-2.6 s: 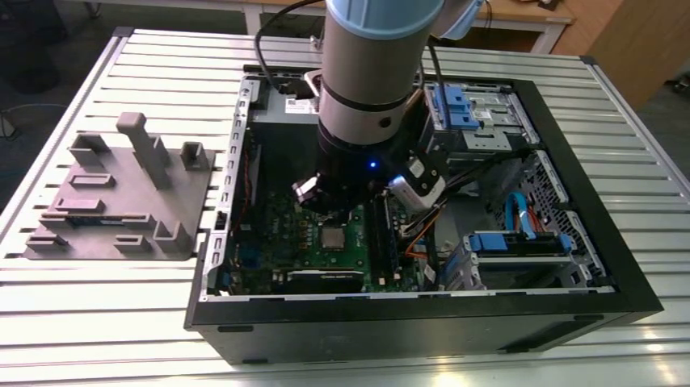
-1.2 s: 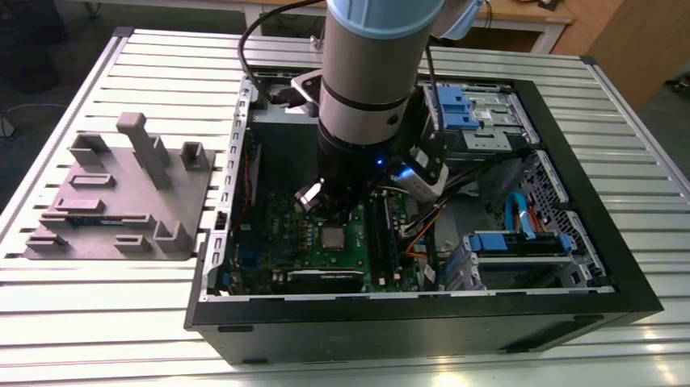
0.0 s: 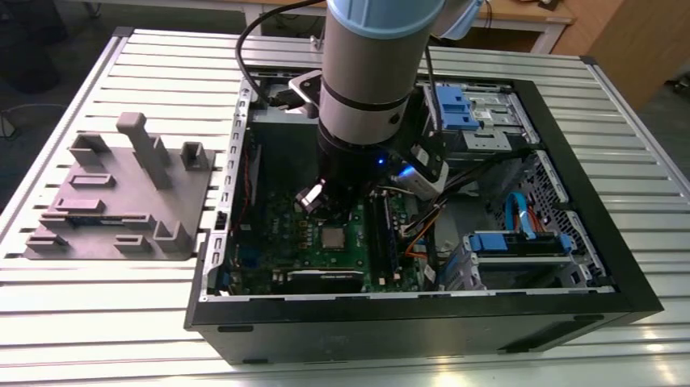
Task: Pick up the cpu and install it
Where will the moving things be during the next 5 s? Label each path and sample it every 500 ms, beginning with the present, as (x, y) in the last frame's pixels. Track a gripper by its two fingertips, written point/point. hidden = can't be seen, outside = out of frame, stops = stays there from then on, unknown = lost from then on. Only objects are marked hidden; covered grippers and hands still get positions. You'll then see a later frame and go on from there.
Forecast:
gripper: (342, 222)/(342, 222) (342, 222)/(342, 222) (345, 220)/(345, 220) (349, 213)/(348, 214) (352, 210)/(352, 210) (351, 210)/(351, 210) (357, 207)/(357, 207) stops

